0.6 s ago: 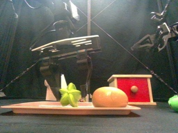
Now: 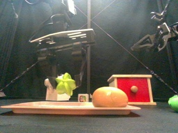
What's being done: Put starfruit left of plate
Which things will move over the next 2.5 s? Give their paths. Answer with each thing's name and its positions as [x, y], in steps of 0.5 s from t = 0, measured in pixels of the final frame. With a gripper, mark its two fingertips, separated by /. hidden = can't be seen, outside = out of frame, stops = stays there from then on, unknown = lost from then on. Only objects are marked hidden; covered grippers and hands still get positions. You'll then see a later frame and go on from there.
green starfruit: [66, 84] [38, 79] [9, 83] [1, 89] [1, 96] [1, 98]
left gripper: [55, 89]/[77, 87] [28, 81]/[49, 82] [3, 86]/[16, 87] [0, 91]/[4, 92] [0, 93]/[4, 95] [0, 93]/[6, 95]

